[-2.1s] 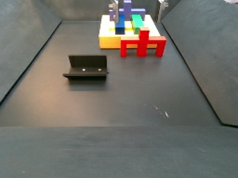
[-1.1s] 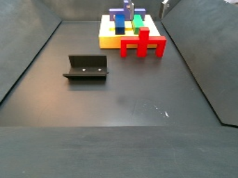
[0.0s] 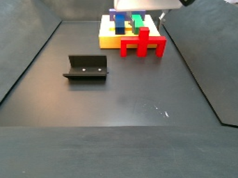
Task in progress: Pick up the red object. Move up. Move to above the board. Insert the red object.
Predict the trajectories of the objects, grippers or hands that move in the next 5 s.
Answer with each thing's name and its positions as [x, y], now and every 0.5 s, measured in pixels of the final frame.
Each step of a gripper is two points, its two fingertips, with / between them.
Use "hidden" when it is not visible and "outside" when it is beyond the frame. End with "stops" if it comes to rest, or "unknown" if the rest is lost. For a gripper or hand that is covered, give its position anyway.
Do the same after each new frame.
red three-legged block: [143, 43] [143, 43] [143, 43] [143, 43] [146, 42] [146, 42] [146, 40] [147, 34] hidden hidden hidden
gripper: [133, 31]/[157, 29] [134, 34]/[158, 32] [135, 36]/[158, 34] [134, 35]/[158, 34] [140, 34]/[151, 33] [140, 34]/[151, 33] [140, 34]/[150, 33] [142, 22]/[153, 21] outside outside outside

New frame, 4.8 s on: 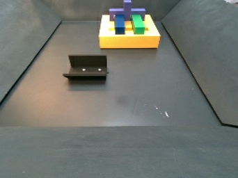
red three-legged block: hidden hidden hidden [126, 0] [127, 3] [128, 6] [129, 10] [130, 12] [130, 14] [130, 17] [129, 18]
gripper: outside outside outside outside outside outside outside/[134, 0] [126, 2]/[136, 2] [125, 6]/[135, 6] stops

